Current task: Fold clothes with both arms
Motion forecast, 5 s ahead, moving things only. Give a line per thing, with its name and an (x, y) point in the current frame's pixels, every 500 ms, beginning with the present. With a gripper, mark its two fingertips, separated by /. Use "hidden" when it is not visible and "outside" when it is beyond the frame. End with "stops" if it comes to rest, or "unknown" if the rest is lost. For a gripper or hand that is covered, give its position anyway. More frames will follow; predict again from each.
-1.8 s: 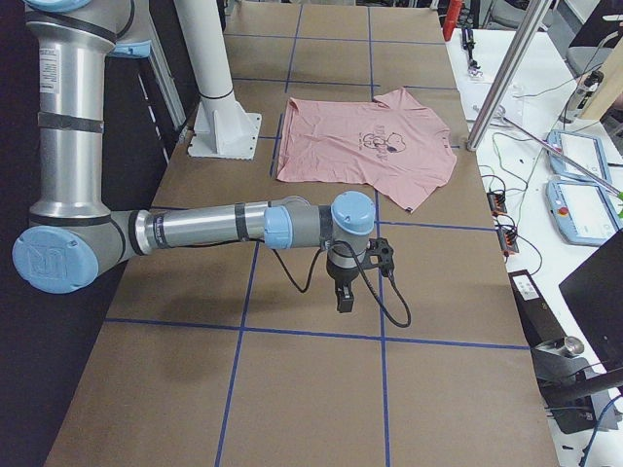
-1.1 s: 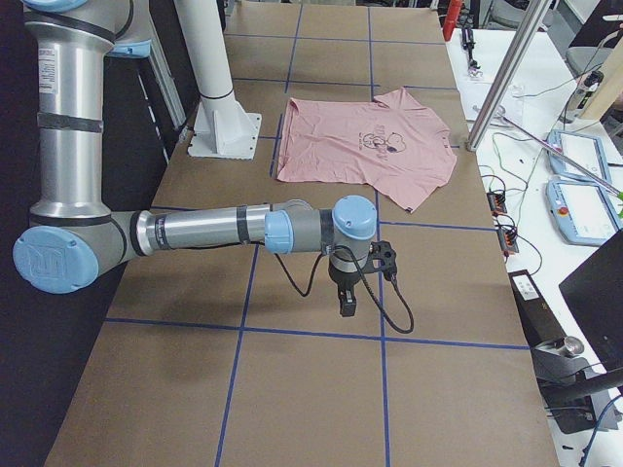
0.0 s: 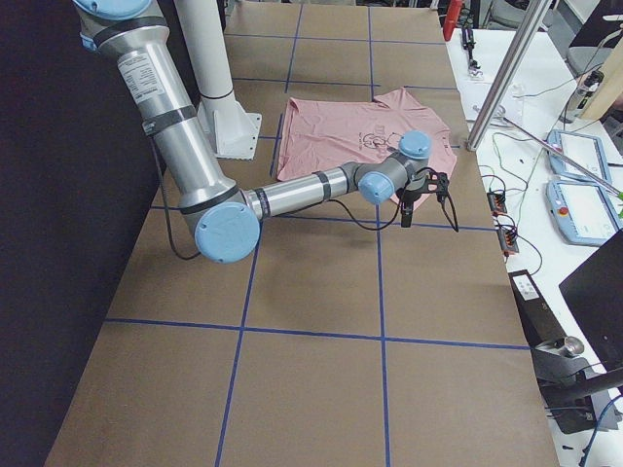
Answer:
robot's left gripper: outside outside outside outside outside outside outside outside outside (373, 14)/(370, 19) (392, 49)/(390, 57)
robot's right gripper: (405, 203)/(404, 226) (416, 200)/(411, 218) (412, 205)/(409, 218) (412, 205)/(409, 215) (411, 208)/(410, 212) (410, 186)/(410, 187) (410, 163)/(409, 163) (415, 161)/(415, 161) (413, 148)/(410, 160) (397, 145)/(392, 165) (382, 146)/(376, 167)

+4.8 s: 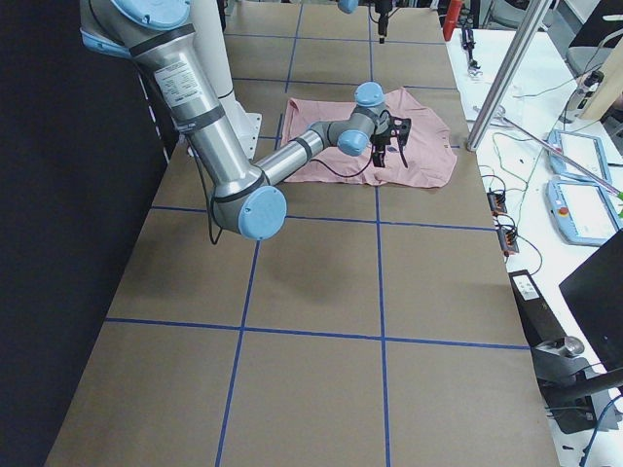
robot's left gripper: (385, 40)/(382, 46) (403, 70)/(402, 78) (403, 86)/(402, 92) (402, 88)/(401, 92) (404, 90)/(404, 90) (409, 98)/(409, 98) (410, 110)/(410, 110) (412, 113)/(412, 113) (401, 103)/(403, 107) (393, 98)/(394, 104) (392, 98)/(393, 104)
robot's right gripper: (387, 146)/(382, 167) (376, 147)/(371, 169) (375, 148)/(370, 170) (375, 148)/(369, 170) (375, 148)/(369, 170) (375, 148)/(369, 170) (375, 149)/(369, 171) (372, 150)/(367, 171) (350, 142)/(340, 162) (304, 149)/(290, 163) (291, 172)/(279, 182)

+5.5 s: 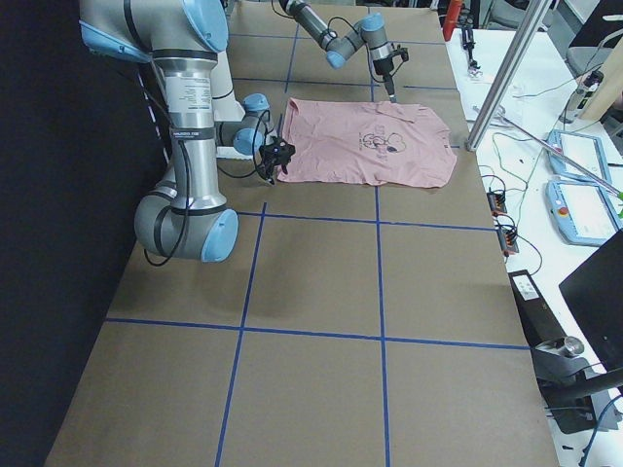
robot's left gripper: (392, 98)/(393, 104) (392, 98)/(393, 104) (383, 98)/(386, 102) (329, 96)/(333, 100) (302, 92)/(307, 99) (297, 93)/(303, 100) (293, 97)/(298, 103) (294, 101)/(295, 102) (292, 98)/(292, 98) (287, 97)/(288, 99) (286, 103)/(291, 108)
robot's right gripper: (285, 174)/(273, 184) (281, 175)/(278, 177) (280, 169)/(280, 169) stops

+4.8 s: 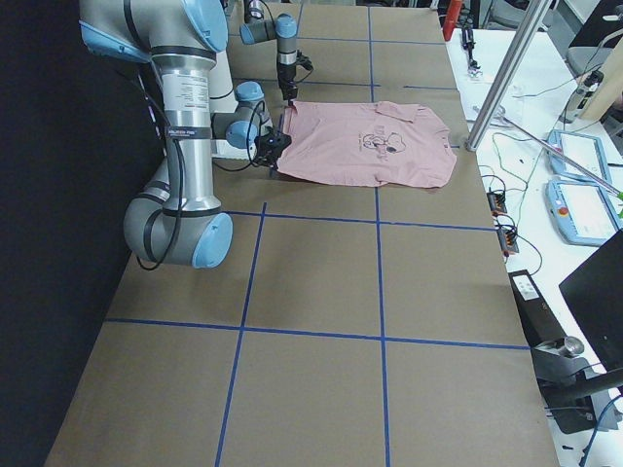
pink t-shirt: (367, 144) (367, 144) (366, 144) (356, 142) (356, 142) (372, 144) (383, 145) (388, 144) stops
robot's left gripper: (286, 101)/(290, 107) (286, 104)/(291, 108) (290, 102)/(291, 102) (282, 93)/(282, 93) (288, 80)/(288, 80) (337, 81)/(337, 81) (378, 88)/(378, 88) (395, 96)/(395, 96) (403, 96)/(403, 96) (405, 91)/(408, 95) (398, 78)/(402, 81)
robot's right gripper: (276, 170)/(276, 170) (276, 170)/(276, 170) (276, 169)/(276, 170) (269, 163)/(269, 163) (277, 154)/(277, 154) (337, 154)/(337, 154) (389, 164)/(389, 164) (411, 171)/(411, 171) (416, 176)/(416, 176) (420, 171)/(415, 178) (406, 163)/(398, 173)

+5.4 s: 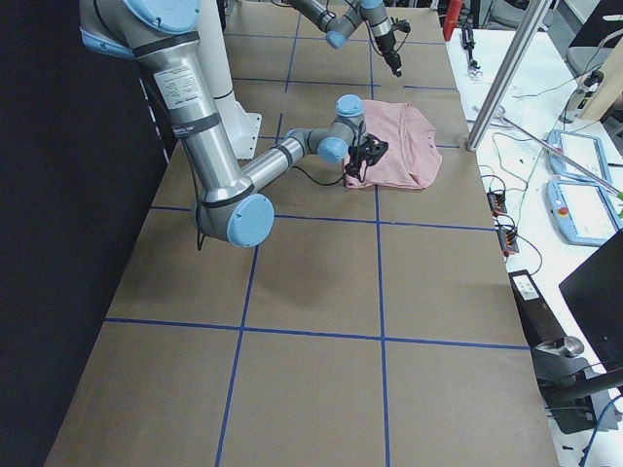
pink t-shirt: (390, 145) (390, 145) (390, 145) (390, 145) (372, 151) (352, 157) (331, 162) (323, 163) stops
robot's left gripper: (396, 76)/(399, 78) (395, 76)/(399, 78) (395, 76)/(399, 78) (395, 76)/(399, 78) (395, 76)/(399, 78) (395, 77)/(399, 79) (370, 93)/(375, 95) (334, 104)/(340, 108) (323, 109)/(329, 114) (316, 112)/(322, 118) (316, 113)/(321, 119)
robot's right gripper: (368, 167)/(358, 178) (361, 170)/(351, 182) (360, 175)/(349, 187) (357, 178)/(347, 188) (337, 177)/(337, 177) (290, 164)/(290, 164) (258, 166)/(258, 167) (295, 154)/(281, 170) (309, 152)/(292, 170) stops

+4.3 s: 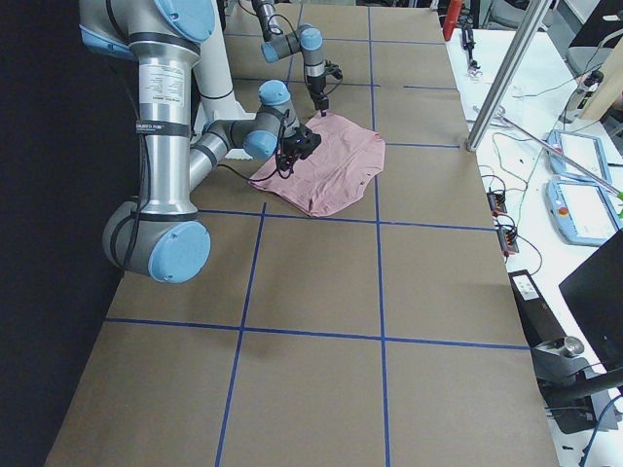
pink t-shirt: (323, 163) (323, 163) (323, 163) (324, 162) (342, 151) (357, 145) (366, 142) stops
robot's left gripper: (318, 111)/(324, 117) (316, 112)/(321, 118) (316, 114)/(321, 119) (323, 112)/(323, 112) (355, 98)/(355, 98) (400, 106)/(400, 106) (417, 105)/(419, 107) (391, 88)/(395, 91) (385, 84)/(388, 87) stops
robot's right gripper: (310, 154)/(293, 172) (310, 154)/(293, 172) (310, 154)/(293, 172) (310, 154)/(293, 171) (310, 153)/(293, 171) (311, 151)/(295, 169) (314, 148)/(298, 166) (317, 134)/(304, 151) (308, 131)/(306, 147) (311, 134)/(315, 147) (312, 144)/(316, 156)

